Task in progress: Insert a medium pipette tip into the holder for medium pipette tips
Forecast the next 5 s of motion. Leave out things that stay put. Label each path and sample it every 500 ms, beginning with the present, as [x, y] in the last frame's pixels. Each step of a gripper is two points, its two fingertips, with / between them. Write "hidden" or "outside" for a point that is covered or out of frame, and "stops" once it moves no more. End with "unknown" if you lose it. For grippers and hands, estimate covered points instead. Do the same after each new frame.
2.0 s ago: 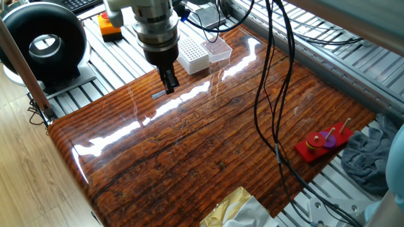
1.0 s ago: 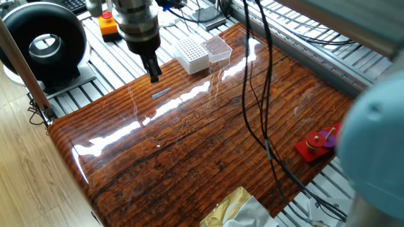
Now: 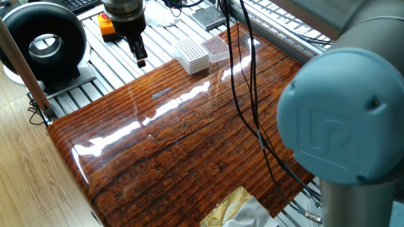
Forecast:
gripper: [144, 66]/[144, 66] [148, 63]/[148, 63] [152, 65]/[152, 65] [152, 70]/[152, 70] [153, 74]/[153, 74] [156, 74]/[155, 74] [156, 74]/[156, 74] [156, 75]/[156, 75] [150, 74]/[150, 74] [149, 75]/[149, 75] [160, 80]/[160, 80]

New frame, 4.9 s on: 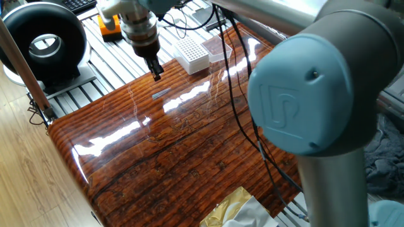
gripper: [159, 80]/[159, 80] [162, 83]/[162, 83] [163, 84]/[162, 84] [162, 86]/[159, 82] [162, 89]/[156, 81] [162, 91]/[154, 80] [162, 93]/[154, 82] [158, 98]/[151, 88] [159, 100]/[153, 90] [164, 97]/[157, 86] [170, 92]/[162, 82]

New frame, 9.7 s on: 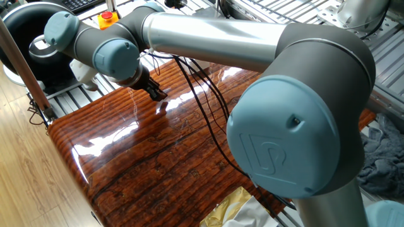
translucent pipette tip: [161, 94] [161, 94] [161, 94] [161, 94] [160, 95] [161, 95] [161, 95] [161, 94] [160, 91] [155, 87] [146, 84]
gripper: [167, 97]/[160, 87] [166, 98]/[159, 88] [166, 100]/[159, 90] [165, 100]/[159, 91] [163, 100]/[159, 93] [163, 99]/[159, 94] [161, 96]/[161, 95] [160, 94]/[160, 94] [159, 92]/[159, 92] [154, 88]/[154, 87] [146, 83]/[146, 83]

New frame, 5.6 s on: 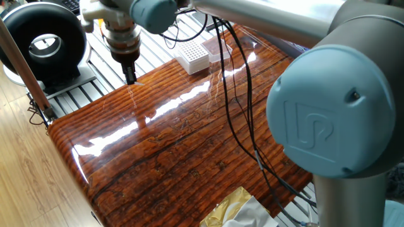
translucent pipette tip: [135, 83] [135, 79] [136, 76] [137, 75] [139, 76] [144, 80] [158, 85] [163, 84] [161, 83] [156, 83] [148, 82]
gripper: [133, 83]/[133, 82] [132, 79]/[132, 79] [134, 75]/[134, 75] [134, 74]/[134, 73] [136, 75]/[137, 74] [141, 77]/[141, 77] [154, 82]/[154, 82] [160, 81]/[160, 81] [159, 81]/[159, 81] [152, 79]/[152, 79] [145, 77]/[145, 77]

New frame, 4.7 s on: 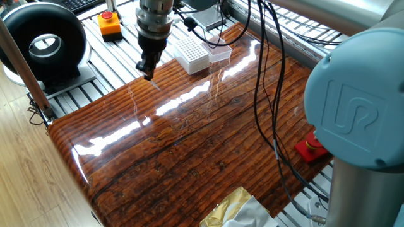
translucent pipette tip: [152, 83] [146, 81] [146, 81] [155, 79] [168, 76] [183, 74] [188, 74] [189, 74] [189, 73] [187, 69] [183, 65]
gripper: [150, 79]/[150, 78] [143, 77]/[144, 76] [143, 76]/[143, 76] [150, 75]/[150, 75] [166, 72]/[166, 72] [181, 70]/[181, 70] [186, 70]/[186, 70] [185, 69]/[185, 69] [186, 68]/[186, 68] [185, 64]/[185, 63] [181, 60]/[181, 60]

